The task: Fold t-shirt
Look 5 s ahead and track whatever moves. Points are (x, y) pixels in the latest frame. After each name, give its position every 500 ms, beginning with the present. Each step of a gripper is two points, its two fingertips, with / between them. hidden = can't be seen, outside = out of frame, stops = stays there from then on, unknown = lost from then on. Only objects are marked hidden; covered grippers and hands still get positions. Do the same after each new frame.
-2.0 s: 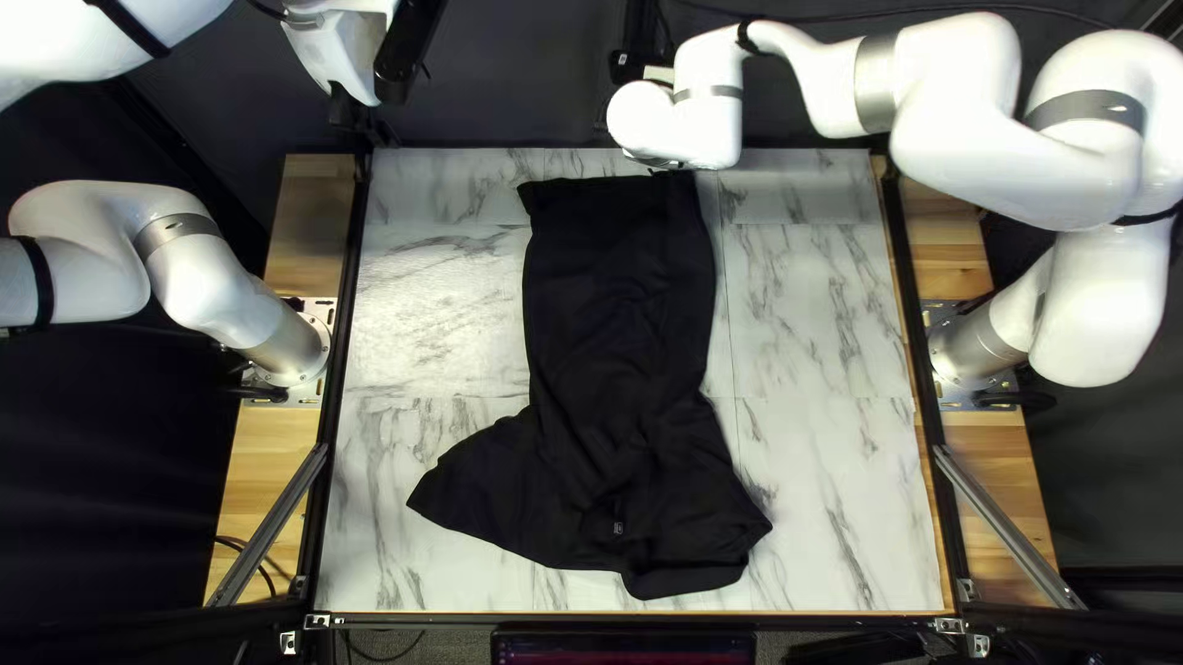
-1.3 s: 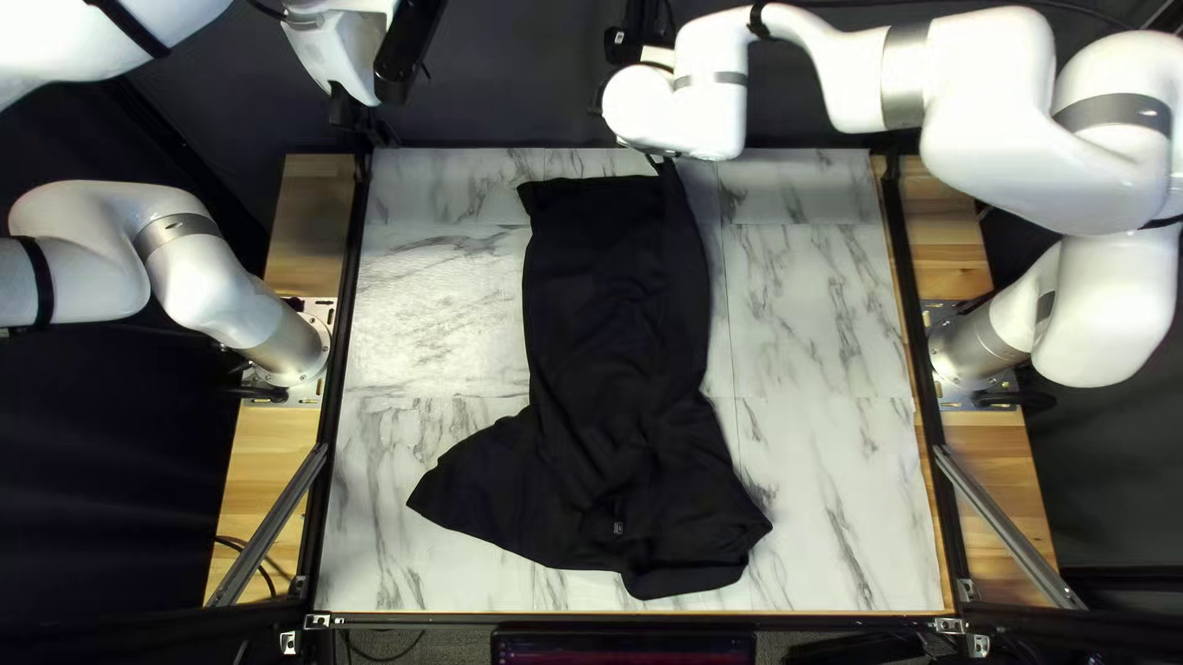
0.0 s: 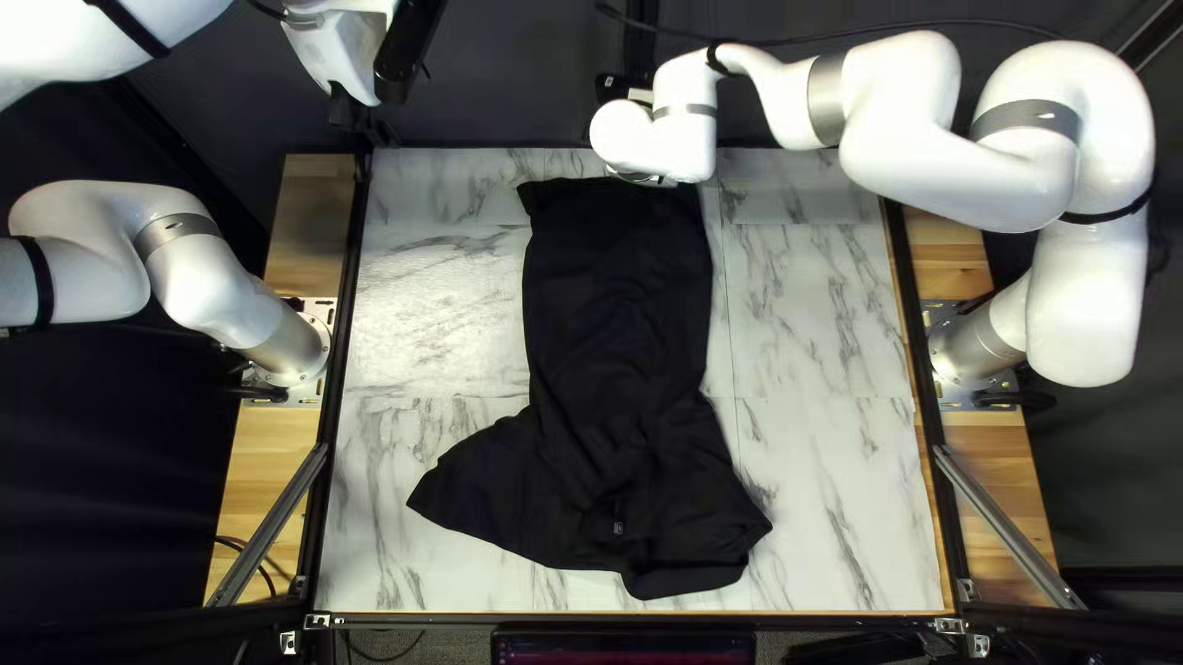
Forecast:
right gripper: (632, 196)/(669, 199) (635, 235)/(672, 240) (634, 253)/(671, 260) (631, 251)/(668, 257) (628, 269)/(665, 270) (628, 294)/(665, 293) (633, 304)/(665, 302) (639, 310)/(665, 308) (645, 310)/(656, 308) (640, 306)/(650, 306) (632, 298)/(642, 298)

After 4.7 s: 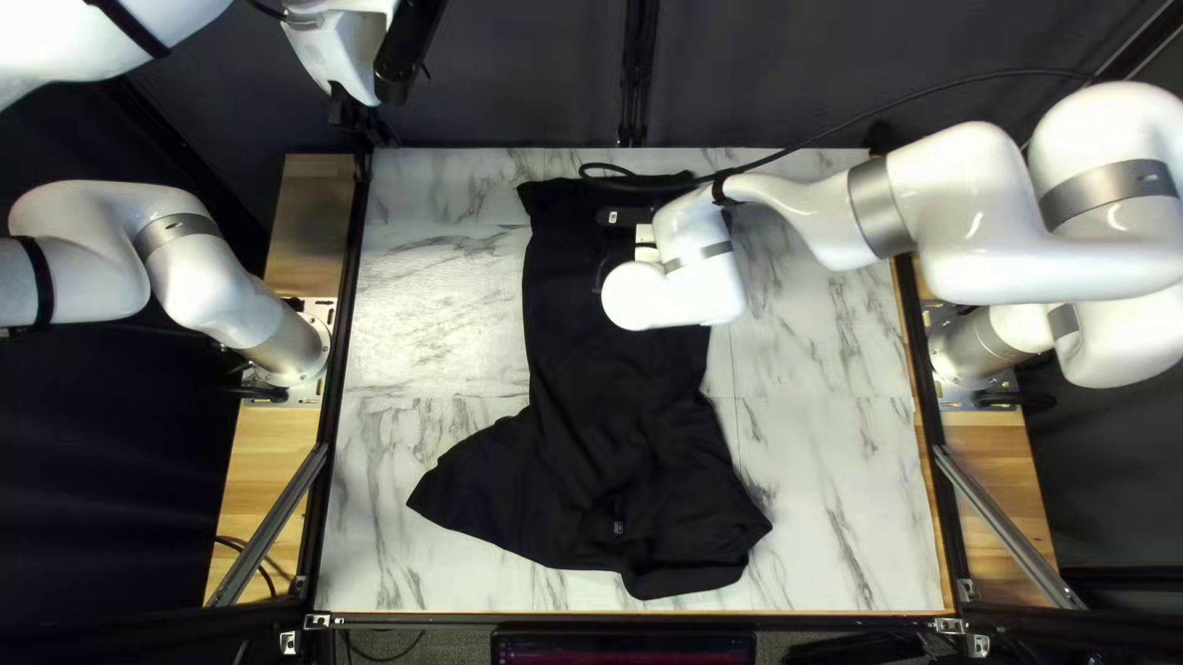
right gripper: (640, 305)/(649, 305) (627, 292)/(636, 292) (613, 284)/(624, 284) (605, 277)/(633, 276) (605, 230)/(641, 226) (606, 202)/(643, 197) (610, 210)/(646, 203) (617, 212)/(646, 205) (621, 210)/(641, 203) (623, 209)/(633, 205) (621, 201)/(631, 197)

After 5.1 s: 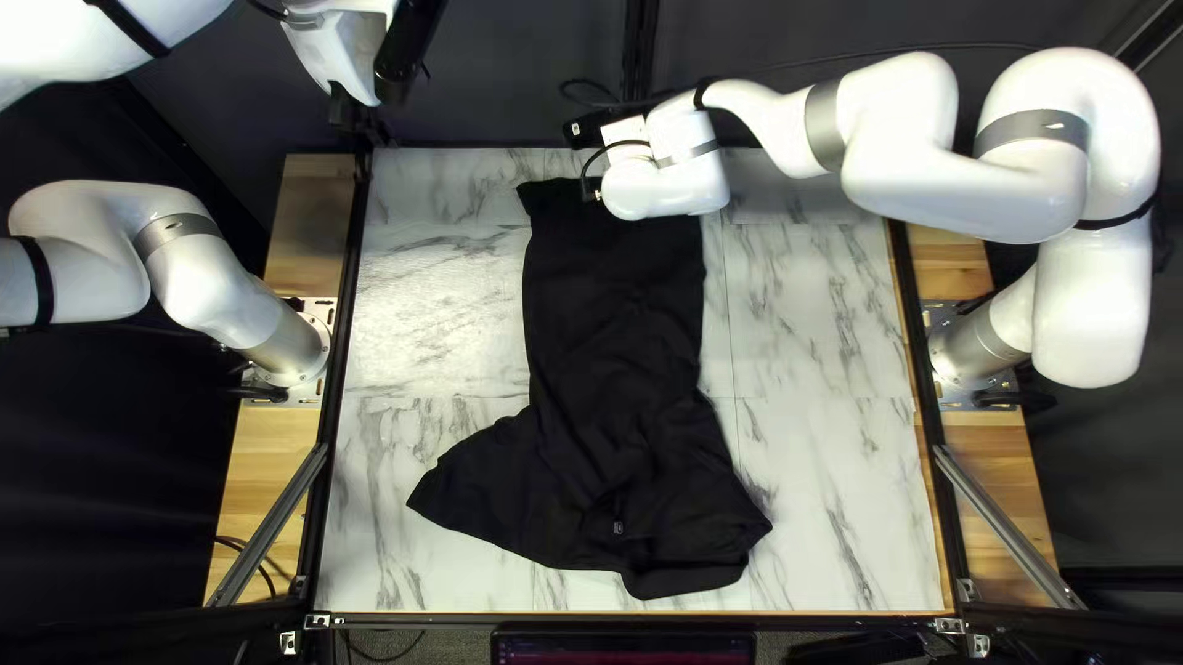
right gripper: (621, 199)/(630, 196) (613, 194)/(631, 190) (610, 236)/(644, 229) (623, 327)/(660, 320) (629, 347)/(666, 340) (634, 370)/(662, 347) (654, 392)/(672, 363) (677, 414)/(684, 381) (699, 439)/(694, 402) (699, 500)/(686, 466) (694, 519)/(680, 489)

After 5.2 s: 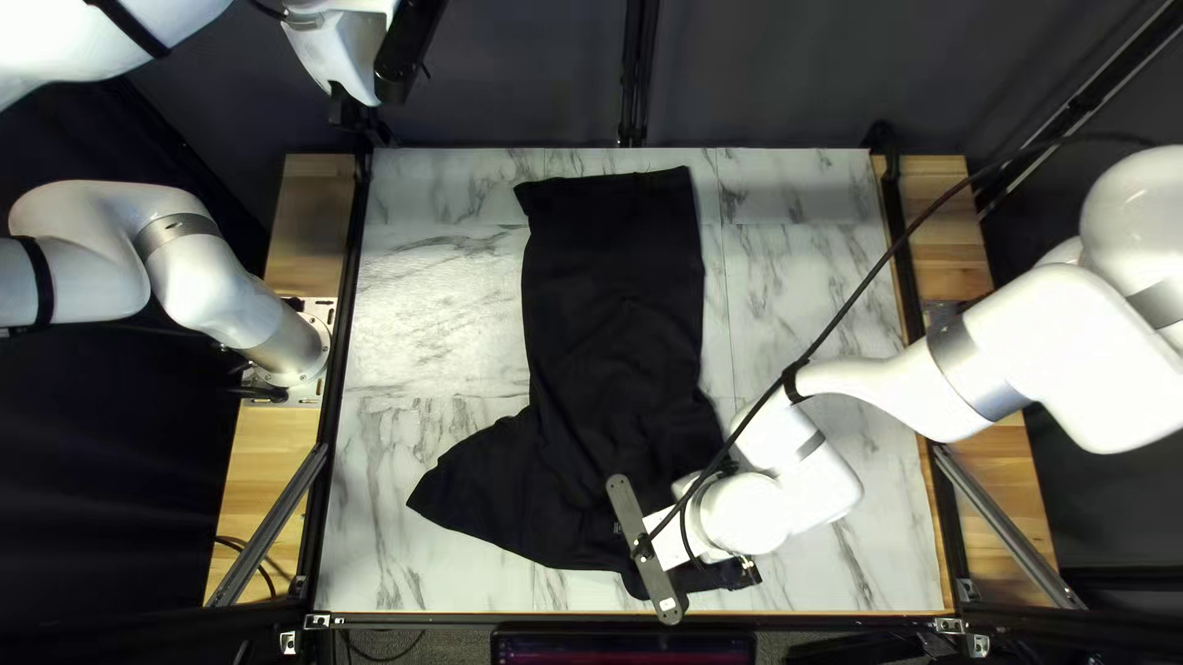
right gripper: (691, 519)/(678, 491) (682, 526)/(676, 514) (676, 546)/(672, 537) (670, 544)/(662, 531) (662, 526)/(647, 504) (655, 511)/(632, 482) (654, 502)/(628, 476) (674, 473)/(647, 448) (688, 484)/(665, 454) (592, 505)/(589, 469) (603, 499)/(616, 464)

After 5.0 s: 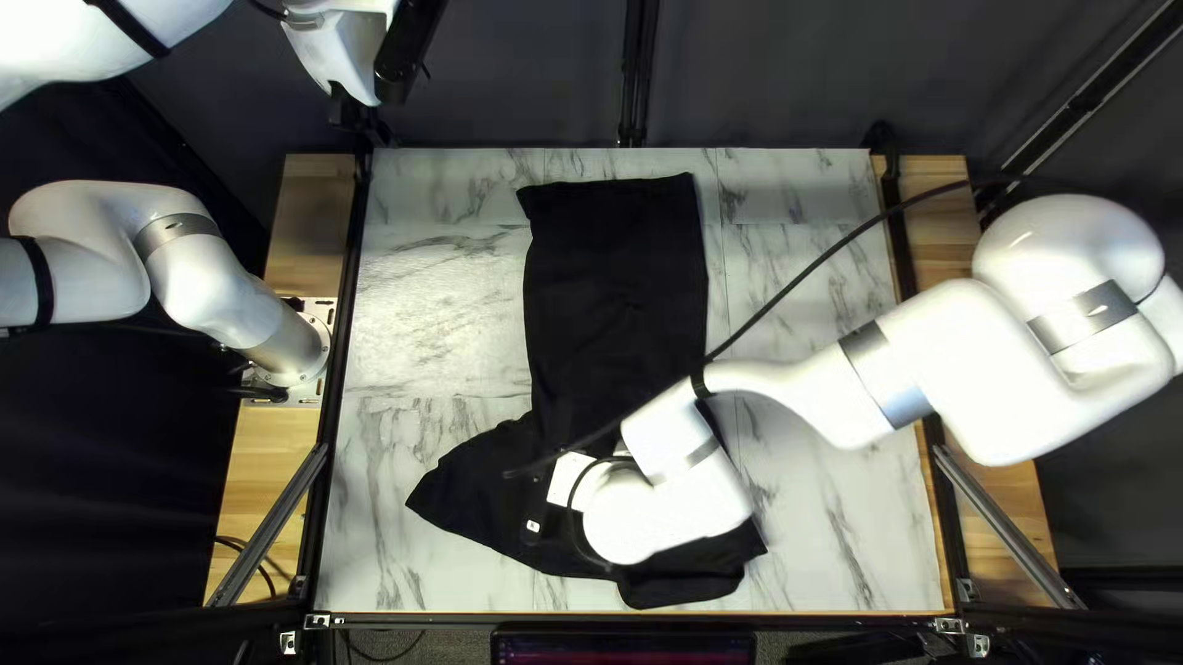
right gripper: (603, 499)/(616, 464) (595, 488)/(611, 454) (591, 490)/(611, 460) (587, 496)/(612, 470) (589, 504)/(618, 481) (646, 543)/(673, 517) (703, 537)/(731, 511) (708, 534)/(736, 508) (669, 530)/(695, 502) (664, 499)/(686, 469) (664, 496)/(686, 467)

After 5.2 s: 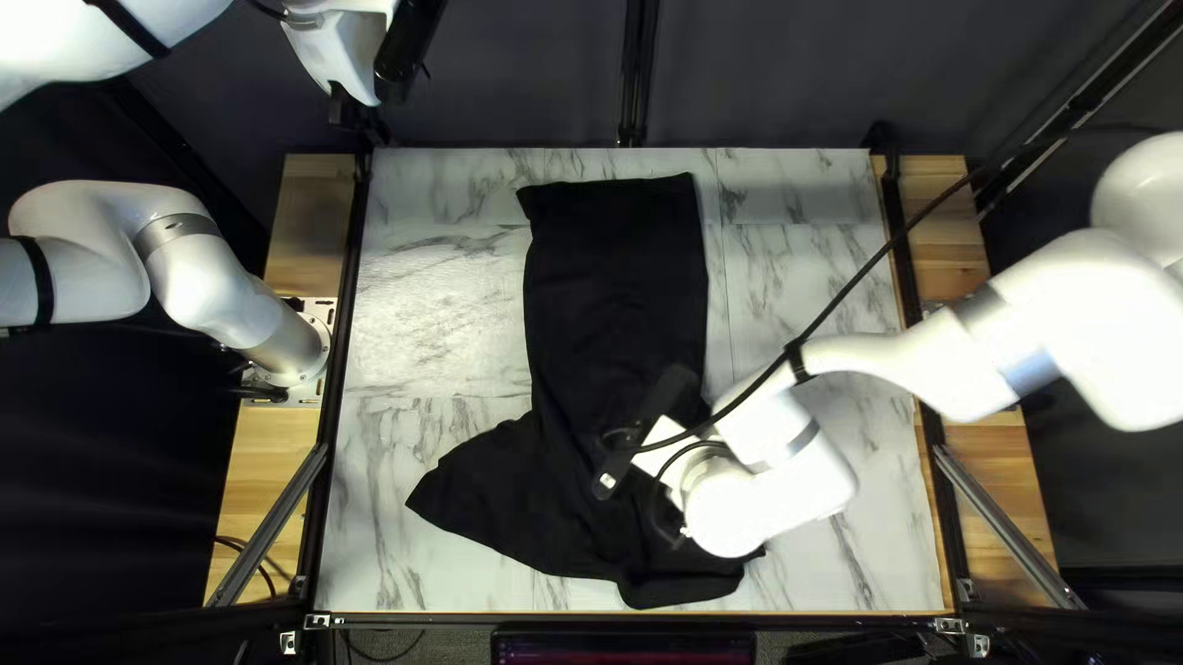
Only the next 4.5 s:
right gripper: (664, 495)/(686, 465) (670, 489)/(688, 465) (677, 483)/(689, 465) (684, 477)/(691, 465) (689, 467)/(695, 456) (693, 456)/(700, 446) (698, 446)/(704, 437) (673, 488)/(692, 457) (670, 523)/(686, 491) (667, 545)/(682, 512)

